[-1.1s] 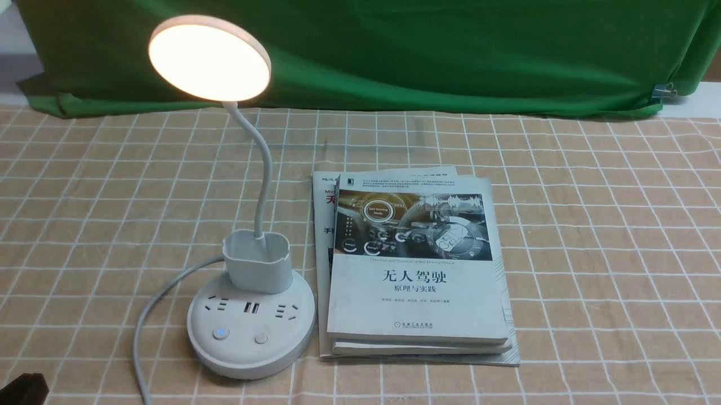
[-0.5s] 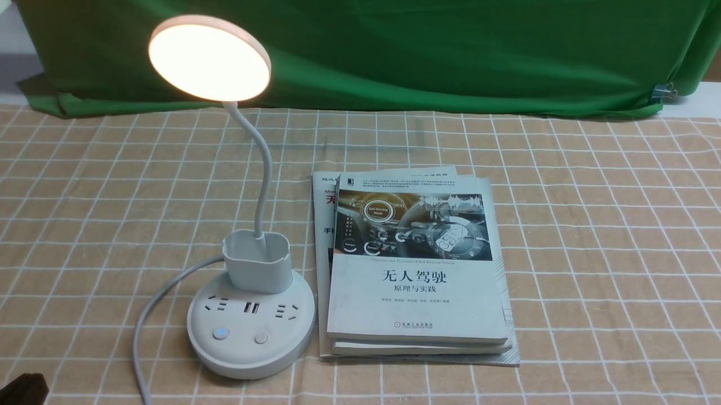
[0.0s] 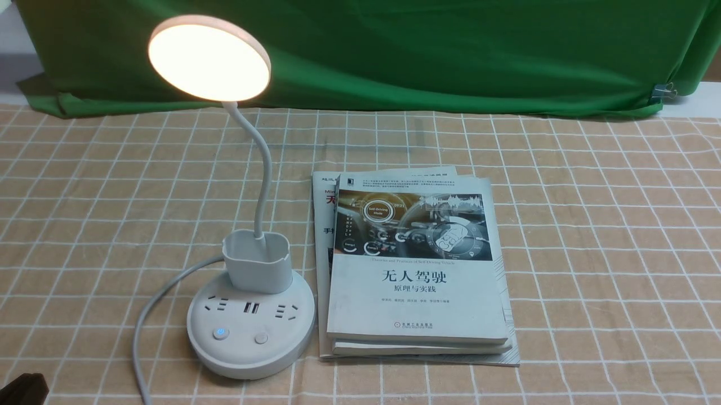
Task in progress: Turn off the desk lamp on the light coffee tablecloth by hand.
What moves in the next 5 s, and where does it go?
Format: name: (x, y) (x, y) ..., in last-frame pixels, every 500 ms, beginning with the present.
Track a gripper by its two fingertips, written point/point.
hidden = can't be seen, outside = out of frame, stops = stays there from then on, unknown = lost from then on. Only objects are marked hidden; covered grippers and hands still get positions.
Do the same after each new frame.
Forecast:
robot's left gripper: (17, 391)/(19, 391) (20, 379)/(21, 379) outside (95, 374)/(97, 374) (169, 383)/(169, 383) (250, 344)/(250, 344) (264, 330)/(264, 330) (252, 342)/(253, 342) (265, 338)/(265, 338) (266, 340)/(267, 341) (264, 335)/(264, 335)

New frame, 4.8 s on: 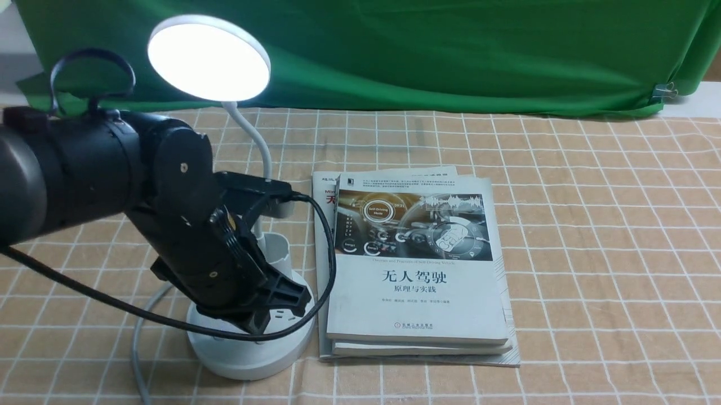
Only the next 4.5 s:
robot's left gripper: (261, 328)/(262, 328) (266, 343)/(266, 343) (263, 320)/(264, 320) (264, 343)/(265, 343) (217, 339)/(218, 339) (137, 327)/(137, 327) (133, 331)/(133, 331) (23, 344)/(24, 344) outside outside

